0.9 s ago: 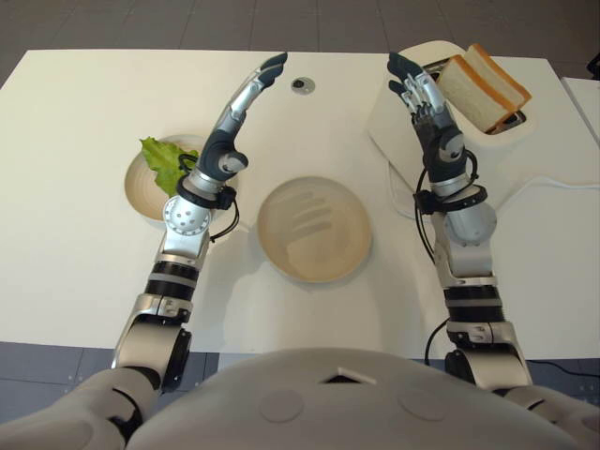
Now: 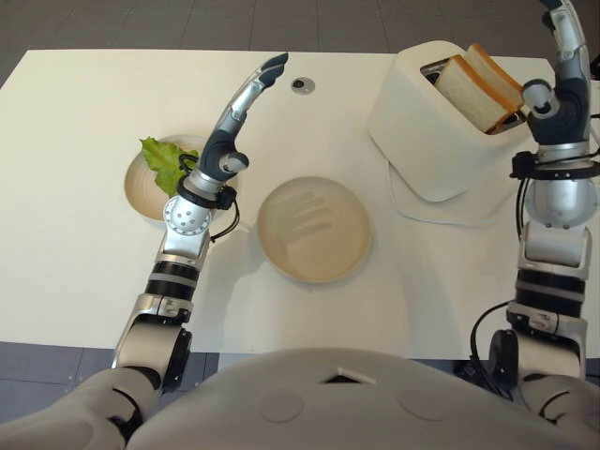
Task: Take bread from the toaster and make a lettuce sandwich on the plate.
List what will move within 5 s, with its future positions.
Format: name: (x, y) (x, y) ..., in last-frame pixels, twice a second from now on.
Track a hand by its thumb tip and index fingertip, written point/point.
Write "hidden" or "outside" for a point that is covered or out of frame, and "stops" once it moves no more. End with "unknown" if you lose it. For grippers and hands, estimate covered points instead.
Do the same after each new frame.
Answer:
white bread slice: (488, 85) (500, 71) (512, 57) (482, 84) (322, 239) (315, 241) stops
white bread slice: (472, 96) (472, 96) (472, 96) (472, 96) (472, 96) (472, 96) (472, 96) (472, 96) (472, 96) (472, 96) (483, 83)
green lettuce leaf: (172, 168) (175, 168) (177, 169) (178, 170) (185, 172) (232, 167) (299, 209) (316, 231) stops
round beige plate: (314, 229) (314, 229) (314, 229) (314, 229) (313, 235) (314, 245) stops
left robot hand: (244, 161)/(287, 54) (237, 160)/(263, 70) (231, 159)/(239, 85) (218, 163)/(212, 110) (191, 184)/(190, 158) (223, 177)/(228, 151) (287, 223)/(301, 202) (321, 262)/(345, 217) (316, 250)/(347, 190) (291, 193)/(324, 107) (286, 184)/(320, 94)
right robot hand: (531, 90)/(547, 0) (554, 81)/(566, 12) (578, 71)/(585, 23) (544, 94)/(547, 65) (341, 210)/(337, 185) (375, 182)/(346, 129) (444, 155)/(400, 60) (459, 149)/(413, 46) (459, 147)/(414, 42) (480, 109)/(500, 34) (500, 87)/(528, 51)

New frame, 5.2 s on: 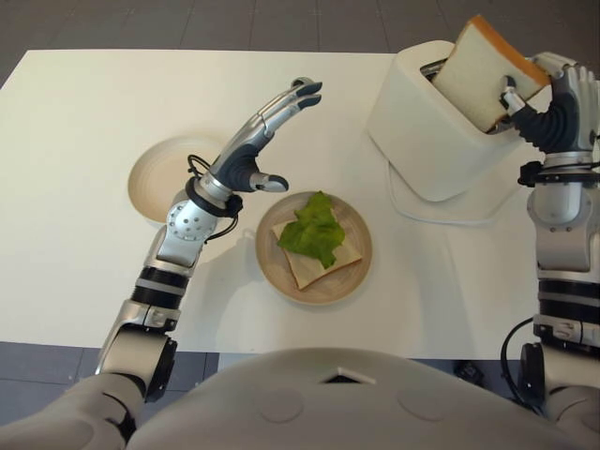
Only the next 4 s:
white bread slice: (317, 246) (317, 246) (317, 246) (314, 246) (312, 235) (307, 223) (306, 207) (306, 166) (306, 166)
white bread slice: (487, 76) (412, 87) (322, 231) (307, 245) (303, 235) (299, 220) (300, 203) (302, 159) (302, 159)
green lettuce leaf: (313, 232) (313, 232) (312, 233) (299, 231) (293, 220) (289, 208) (290, 192) (292, 150) (292, 150)
round beige plate: (314, 247) (314, 247) (314, 247) (314, 247) (312, 237) (307, 223) (307, 207) (307, 164) (307, 164)
left robot hand: (286, 187)/(321, 98) (247, 169)/(297, 65) (212, 172)/(302, 83) (279, 278)/(342, 228) (297, 283)/(349, 225) (287, 293)/(332, 244) (286, 291)/(295, 274) (292, 195)/(307, 134) (226, 168)/(277, 57)
right robot hand: (508, 81)/(531, 61) (454, 90)/(472, 61) (338, 212)/(337, 194) (324, 221)/(322, 201) (348, 187)/(333, 161) (366, 208)/(351, 186) (347, 283)/(341, 278) (346, 188)/(339, 172) (470, 143)/(411, 49)

